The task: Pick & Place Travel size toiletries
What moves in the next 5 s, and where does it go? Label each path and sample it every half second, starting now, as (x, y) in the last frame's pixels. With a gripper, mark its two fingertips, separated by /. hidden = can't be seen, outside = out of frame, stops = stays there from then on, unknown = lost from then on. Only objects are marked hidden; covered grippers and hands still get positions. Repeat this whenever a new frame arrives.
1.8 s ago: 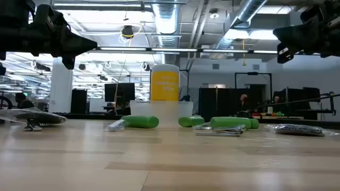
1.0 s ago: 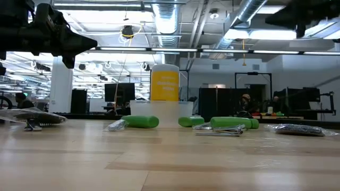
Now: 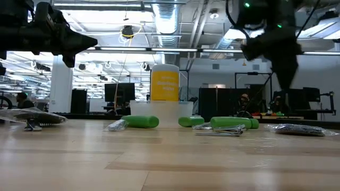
round folding hairbrush in plastic wrap: (299, 129) (299, 129) (302, 127) (306, 118) hidden hidden hidden hidden hidden hidden hidden
robot's right gripper: (288, 91)/(291, 96) (298, 125)/(303, 127) (308, 131)/(310, 132) (312, 129)/(312, 130) (303, 59)/(303, 59) outside outside outside outside outside outside

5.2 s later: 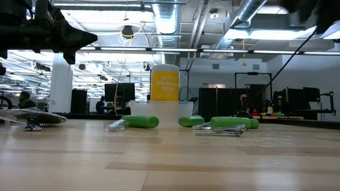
round folding hairbrush in plastic wrap: hidden hidden hidden hidden hidden hidden hidden (218, 117) (237, 78) (256, 40) hidden
robot's right gripper: (299, 29)/(316, 37) (247, 74)/(261, 76) (241, 101)/(259, 108) (241, 118)/(259, 127) (243, 121)/(255, 128) (249, 125)/(255, 128) (254, 128)/(254, 128) (234, 109)/(234, 109) (226, 65)/(226, 65) (247, 11)/(247, 11) outside

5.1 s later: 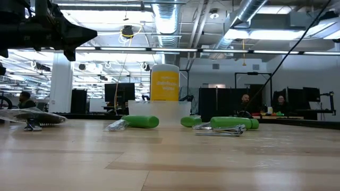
robot's left gripper: (97, 34)/(97, 34) (97, 34)/(97, 34) (97, 33)/(97, 33) (97, 33)/(97, 33) (97, 31)/(97, 31) (91, 1)/outside (116, 7)/outside (83, 75)/(88, 69) (32, 67)/(43, 62) outside outside

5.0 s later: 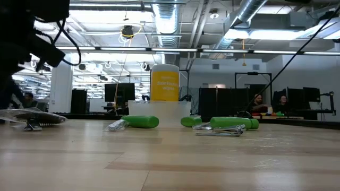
round folding hairbrush in plastic wrap: (36, 117) (36, 117) (37, 117) (40, 117) (44, 115) (50, 99) (68, 78) (97, 57) (112, 47) (129, 36) (149, 26)
robot's left gripper: outside (1, 109)/outside outside outside (0, 116)/(0, 116) (20, 79)/(20, 79) (54, 52)/(54, 52) (89, 27)/(89, 27) (105, 15)/(105, 15) (109, 11)/(109, 11) (116, 10)/(116, 9)
robot's right gripper: outside outside outside outside outside outside outside/(204, 0) outside outside/(133, 17) (127, 13)/(128, 29) (134, 23)/(134, 24)

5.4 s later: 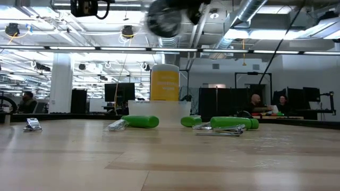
robot's left gripper: (112, 1)/outside outside outside outside outside outside (97, 46)/(104, 33) (37, 85)/(49, 82) (25, 100)/(52, 99) (28, 113)/(65, 114) (14, 131)/(53, 131)
robot's right gripper: (171, 4)/(171, 5) outside outside outside outside outside outside outside outside outside outside

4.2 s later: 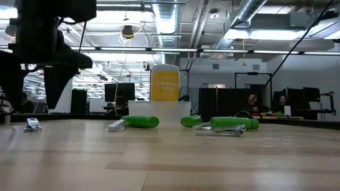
silver nail clipper: (33, 125) (34, 125) (34, 125) (44, 92) (55, 50) (65, 16) hidden hidden hidden hidden hidden
robot's left gripper: (18, 107)/(54, 109) (23, 122)/(60, 123) (14, 132)/(45, 133) (32, 132)/(39, 132) (58, 103)/(64, 102) outside outside outside outside outside outside

